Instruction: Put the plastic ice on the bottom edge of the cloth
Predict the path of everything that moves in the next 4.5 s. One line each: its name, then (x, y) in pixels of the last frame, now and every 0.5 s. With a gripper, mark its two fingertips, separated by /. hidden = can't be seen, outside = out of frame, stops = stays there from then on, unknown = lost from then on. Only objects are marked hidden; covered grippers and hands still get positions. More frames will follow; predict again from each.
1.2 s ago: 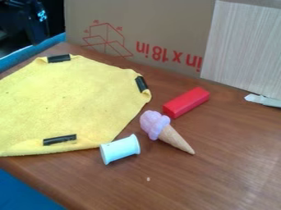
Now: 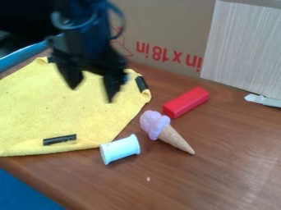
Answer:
purple plastic ice cream cone: (163, 131) (163, 131) (163, 131) (163, 131) (161, 128) (147, 110) (126, 82) (104, 65) (76, 90) (54, 110)
black robot gripper: (73, 89)/(110, 103) (113, 88)/(156, 84) (133, 109)/(171, 97) (146, 132)/(179, 119) (150, 144)/(179, 132) (135, 126)/(162, 113) (115, 99)/(141, 85) (93, 82)/(118, 68) (63, 107)/(89, 93) (40, 127)/(66, 114)

